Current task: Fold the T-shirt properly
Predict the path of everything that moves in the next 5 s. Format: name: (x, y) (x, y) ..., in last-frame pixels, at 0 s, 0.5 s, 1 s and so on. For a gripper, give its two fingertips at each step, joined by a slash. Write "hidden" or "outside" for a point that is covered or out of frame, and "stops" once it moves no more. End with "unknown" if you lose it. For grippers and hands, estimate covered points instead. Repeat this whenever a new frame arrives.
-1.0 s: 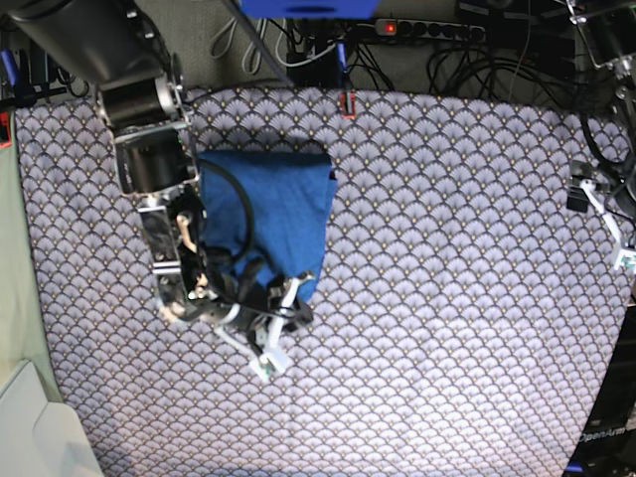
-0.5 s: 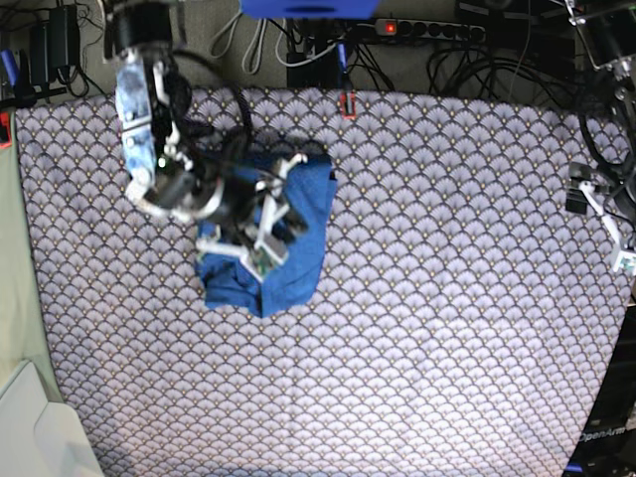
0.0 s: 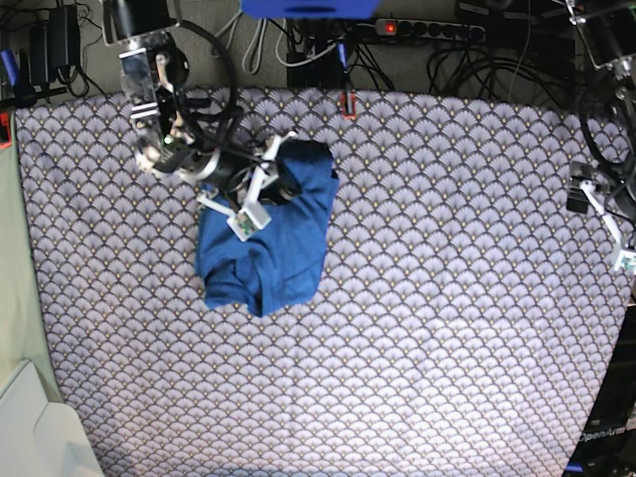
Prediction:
robot's left gripper: (629, 219)/(574, 205) (630, 214)/(575, 199) (629, 211)/(575, 197) (623, 154)/(570, 141) (618, 58)/(566, 48) outside outside outside outside outside outside
robot's right gripper: (297, 189)/(288, 195) (266, 186)/(256, 193) (207, 148)/(196, 154) (75, 91)/(68, 93) (64, 11)/(63, 11) outside outside (161, 13)/(160, 12) (179, 20)/(178, 20) stops

